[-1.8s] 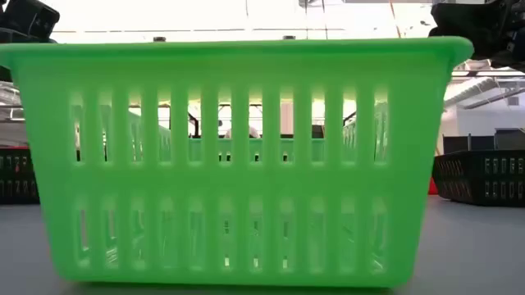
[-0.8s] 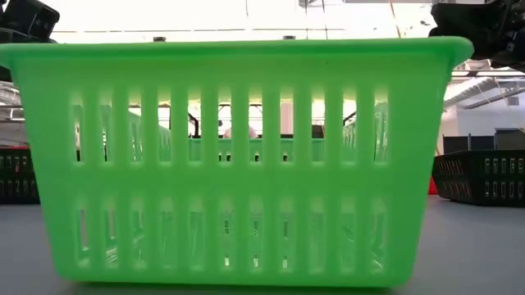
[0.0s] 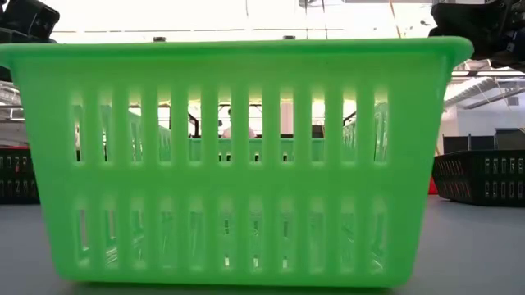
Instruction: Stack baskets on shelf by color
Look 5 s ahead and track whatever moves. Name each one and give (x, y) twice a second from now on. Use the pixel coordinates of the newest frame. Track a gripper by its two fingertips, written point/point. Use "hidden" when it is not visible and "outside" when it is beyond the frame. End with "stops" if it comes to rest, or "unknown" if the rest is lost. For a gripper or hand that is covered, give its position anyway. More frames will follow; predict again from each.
left gripper: (86, 70)/(86, 70) (86, 70)/(86, 70) (88, 74)/(88, 74) (96, 68)/(96, 69) (117, 36)/(117, 38) (119, 62)/(119, 62) (102, 85)/(109, 85) (85, 109)/(103, 107) (84, 115)/(104, 112) (88, 117)/(107, 113) (99, 139)/(110, 137)
right gripper: (402, 66)/(402, 66) (402, 66)/(402, 66) (404, 61)/(404, 61) (404, 53)/(404, 53) (393, 36)/(397, 38) (390, 37)/(395, 39) (387, 58)/(391, 60) (386, 68)/(390, 70) (384, 61)/(388, 63) (382, 57)/(386, 59) (384, 64)/(388, 66)

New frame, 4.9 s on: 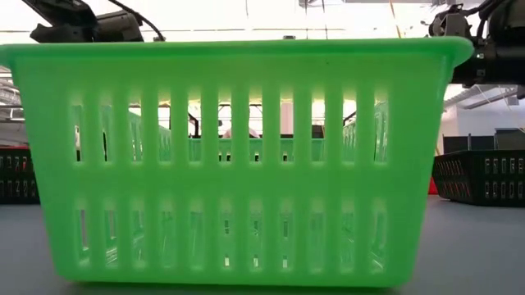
red plastic basket: hidden hidden hidden (154, 95) (202, 91) (212, 137) (211, 151) (211, 155) hidden hidden hidden
left gripper: (95, 143)/(107, 141) (112, 123)/(121, 121) (129, 102)/(136, 102) (168, 69)/(173, 68) (215, 66)/(219, 65) (222, 121)/(226, 121) (222, 140)/(227, 140) (219, 144)/(224, 144) (216, 145)/(221, 145) (216, 145)/(221, 145) (211, 142)/(224, 142)

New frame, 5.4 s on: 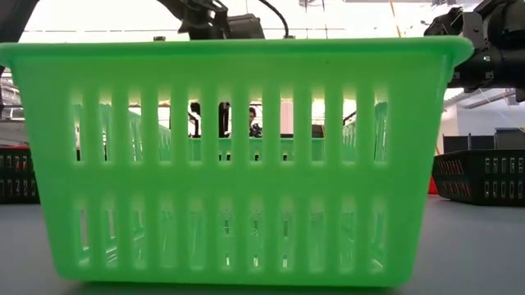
black plastic basket: (39, 175) (39, 175) (39, 175) (39, 175) (39, 175) (78, 152) (133, 40) (255, 7) (273, 84) (278, 123) (279, 143)
left gripper: (212, 135)/(227, 135) (185, 98)/(205, 98) (121, 120)/(146, 120) (103, 142)/(121, 142) (97, 160)/(105, 160) (111, 115)/(117, 115) (126, 22)/(132, 22) outside (268, 78)/(273, 78) (264, 117)/(269, 117) (263, 133)/(268, 133)

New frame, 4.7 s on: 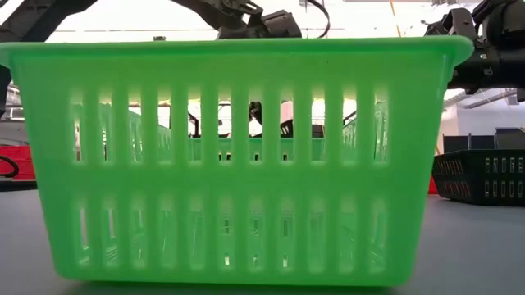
black plastic basket: (279, 137) (279, 147) (279, 149) stops
left gripper: (263, 129)/(268, 129) (263, 135)/(268, 135) (262, 136)/(272, 136) (262, 134)/(274, 133) (225, 118)/(240, 116) (178, 99)/(196, 96) (119, 95)/(141, 92) (51, 101)/(78, 97) outside outside outside
right gripper: (384, 66)/(388, 68) (384, 66)/(388, 68) (384, 67)/(388, 69) (384, 69)/(388, 70) (385, 57)/(389, 59) (386, 42)/(391, 44) (386, 38)/(391, 40) (386, 42)/(390, 44) (384, 50)/(389, 52) (385, 57)/(389, 59) (387, 62)/(391, 64)

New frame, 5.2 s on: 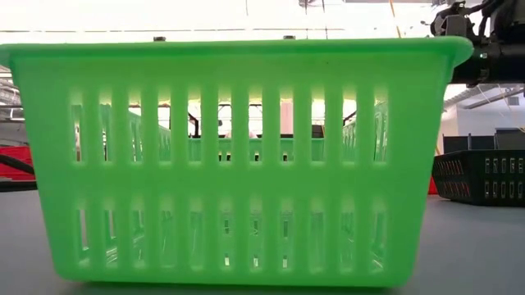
green plastic basket: hidden hidden hidden hidden (41, 72) (70, 67) (267, 30) (317, 105) (318, 124) (318, 137) hidden
left gripper: outside outside outside outside outside (74, 4)/(80, 4) outside (304, 84)/(308, 84) (309, 106)/(314, 106) (315, 119)/(320, 119) (317, 126)/(323, 126)
right gripper: (387, 64)/(391, 66) (390, 64)/(394, 66) (388, 67)/(392, 69) (389, 79)/(393, 81) (389, 92)/(393, 93) (391, 90)/(395, 92) (388, 78)/(392, 79) stops

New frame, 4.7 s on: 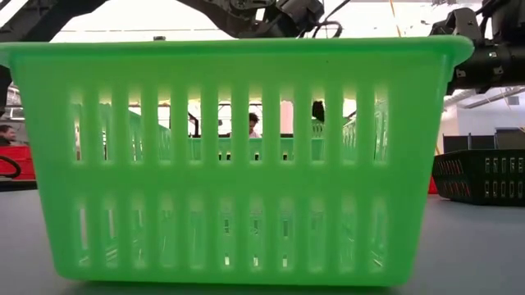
left gripper: (317, 122)/(322, 122) (317, 129)/(323, 129) (316, 137)/(323, 137) (315, 137)/(323, 137) (312, 129)/(324, 128) (309, 120)/(324, 119) (291, 105)/(304, 102) (250, 79)/(254, 76) (209, 54)/(203, 49) (165, 85)/(175, 82) (148, 94)/(160, 92)
right gripper: (388, 79)/(392, 81) (388, 84)/(392, 85) (388, 88)/(392, 89) (389, 92)/(393, 94) (390, 98)/(394, 99) (391, 103)/(395, 105) (388, 96)/(393, 98) (379, 70)/(384, 71) (369, 43)/(376, 45) (311, 31)/(313, 38) (312, 43)/(317, 46)

